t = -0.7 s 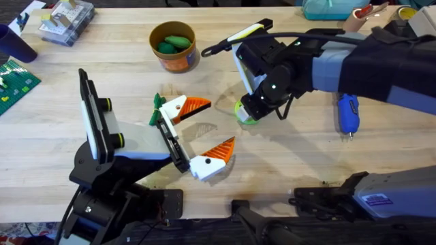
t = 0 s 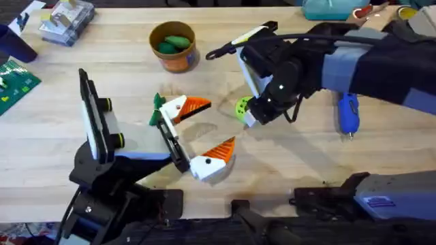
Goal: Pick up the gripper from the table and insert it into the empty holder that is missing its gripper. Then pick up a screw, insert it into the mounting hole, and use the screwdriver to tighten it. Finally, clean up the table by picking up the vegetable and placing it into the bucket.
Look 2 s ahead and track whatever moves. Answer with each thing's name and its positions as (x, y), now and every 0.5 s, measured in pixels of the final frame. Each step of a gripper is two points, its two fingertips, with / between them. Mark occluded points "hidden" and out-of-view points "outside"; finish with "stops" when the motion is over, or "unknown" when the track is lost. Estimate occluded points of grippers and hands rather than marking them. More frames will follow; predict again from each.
right gripper: (249, 122)/(256, 110) (248, 118)/(252, 112) (251, 108)/(255, 102) (255, 97)/(259, 92) (258, 89)/(262, 84)

